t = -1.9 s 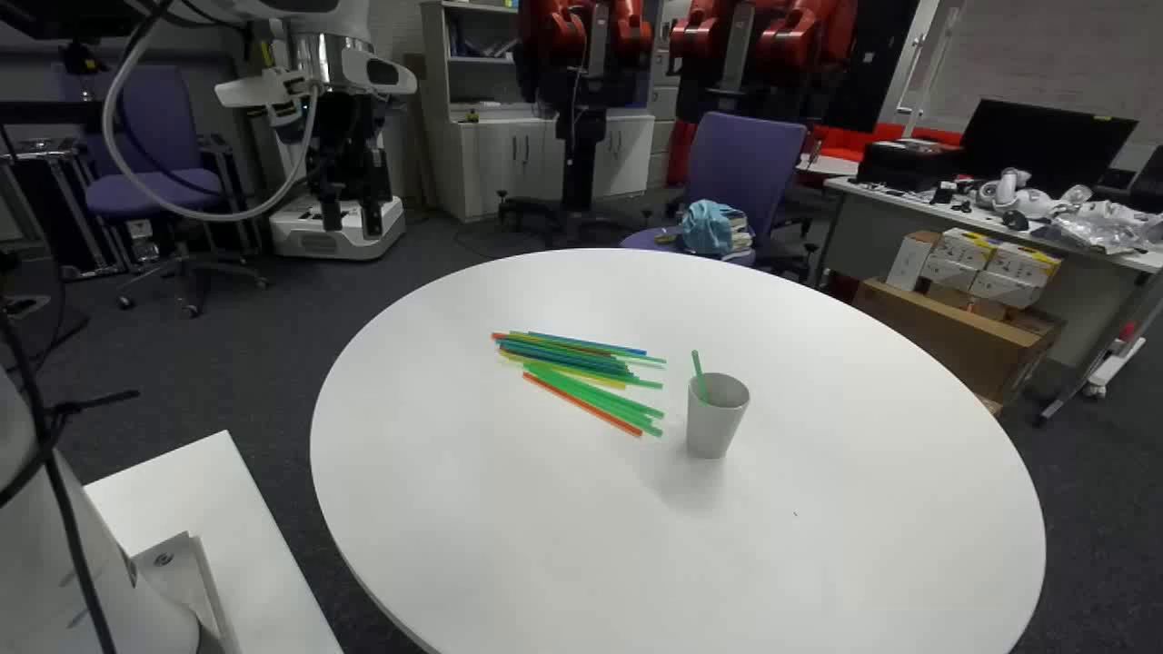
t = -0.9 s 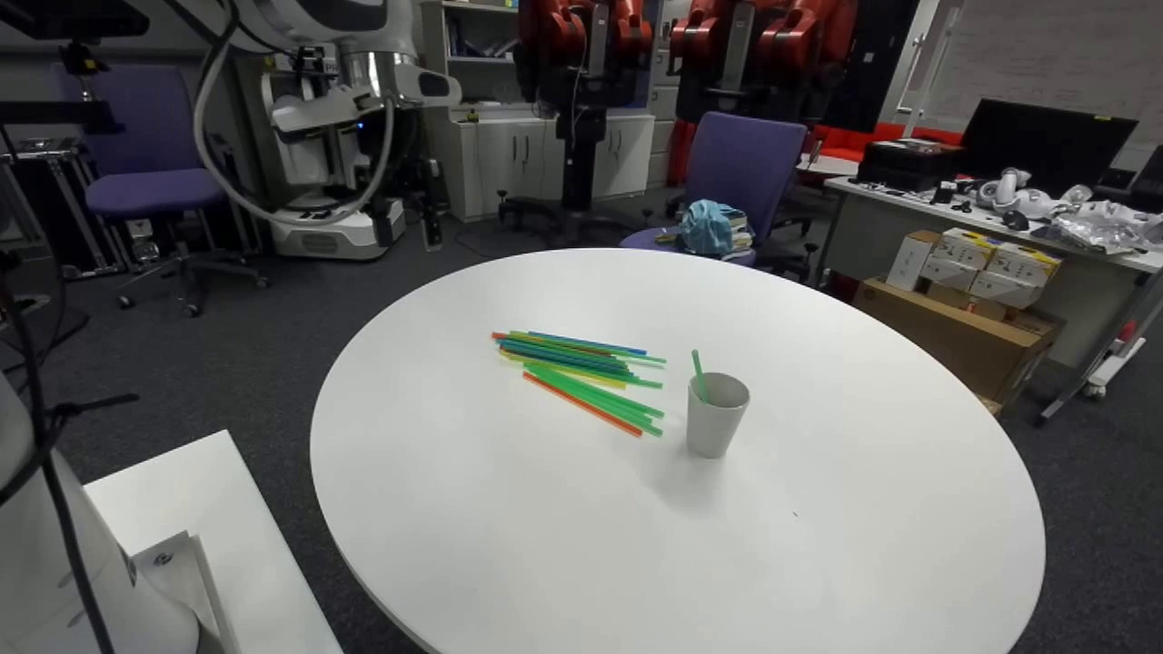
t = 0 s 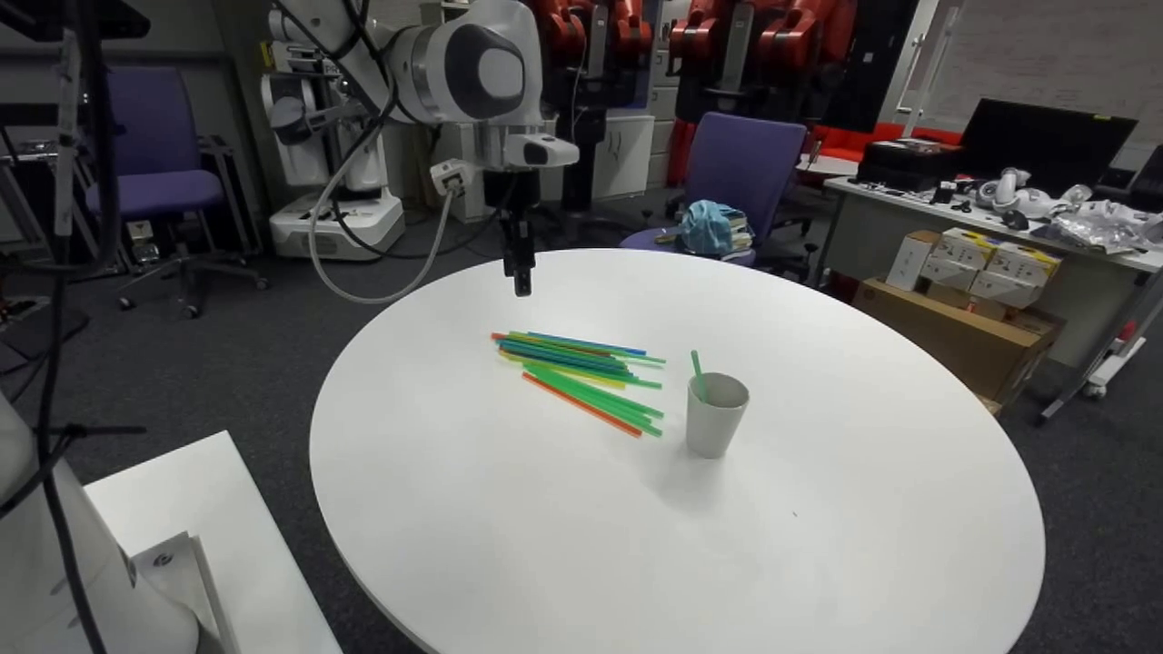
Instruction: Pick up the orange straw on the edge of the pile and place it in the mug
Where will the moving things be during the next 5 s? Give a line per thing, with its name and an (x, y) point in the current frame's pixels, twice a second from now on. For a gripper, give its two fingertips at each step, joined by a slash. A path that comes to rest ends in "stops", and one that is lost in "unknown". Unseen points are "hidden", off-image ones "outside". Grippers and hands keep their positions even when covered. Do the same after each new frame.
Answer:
gripper: (526, 295)/(514, 276) (524, 299)/(517, 279) (539, 305)/(540, 283) (561, 346)/(577, 317) (577, 386)/(602, 353) (563, 423)/(594, 392) (547, 428)/(578, 398) (550, 444)/(581, 415) (572, 458)/(605, 430) (580, 449)/(613, 422) (585, 444)/(618, 417)

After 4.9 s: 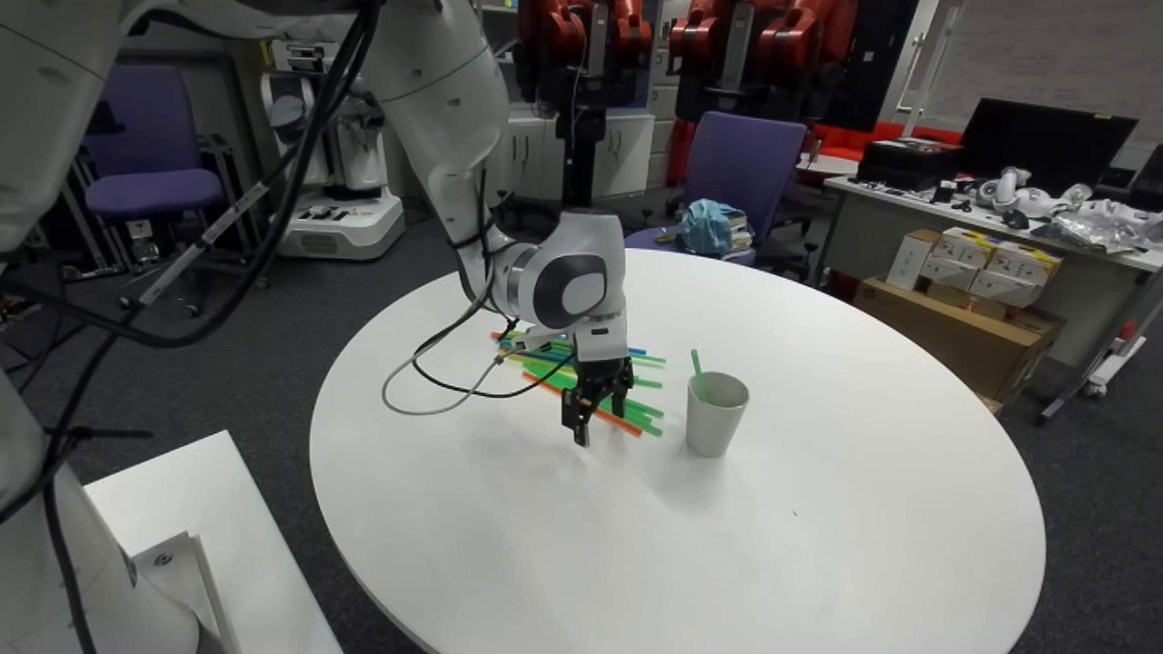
orange straw: (581, 405) (581, 405) (580, 406) (580, 407) (587, 400) (636, 348) (710, 301) (769, 302) (798, 323) (780, 333) (776, 325)
gripper: (585, 444)/(617, 417) (586, 448)/(619, 421) (589, 447)/(620, 422) (607, 435)/(619, 425) (619, 427)/(619, 426) (672, 355)/(672, 354) (755, 280)/(756, 279) (816, 247)/(816, 246) (825, 286)/(826, 286) (808, 283)/(808, 283) (803, 270)/(804, 269)

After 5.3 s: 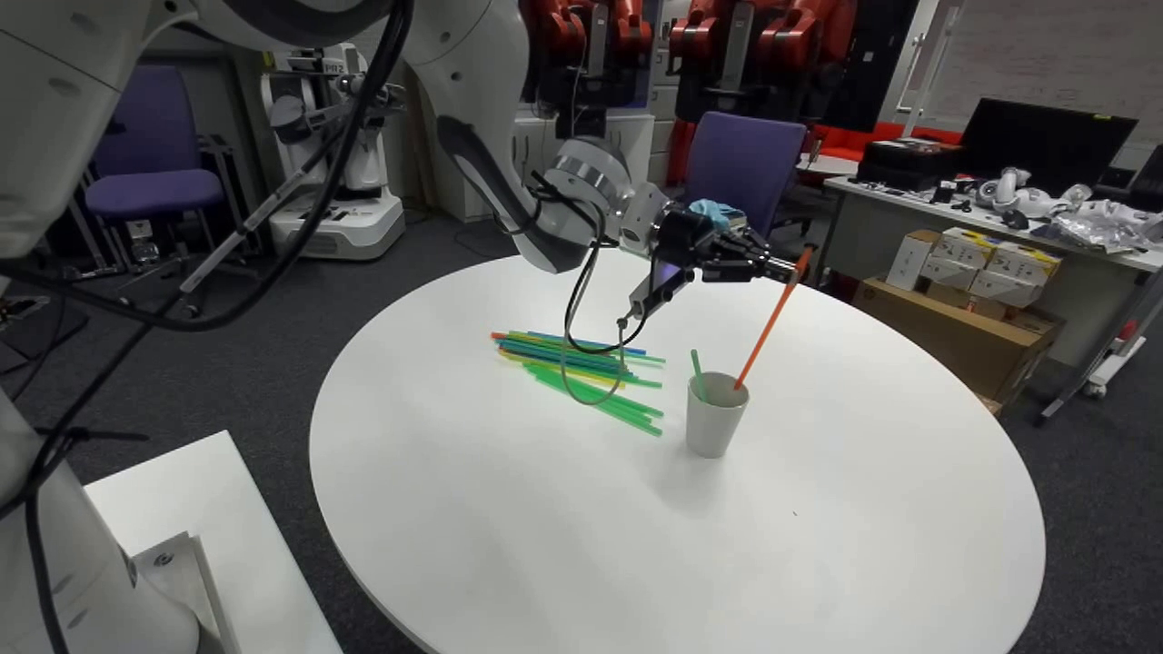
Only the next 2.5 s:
orange straw: (772, 320) (762, 348) (750, 391) stops
gripper: (799, 277)/(799, 277) (791, 307)/(792, 306) (764, 362)/(771, 355) (735, 318)/(756, 297) (686, 294)/(715, 272) (623, 336)/(654, 315)

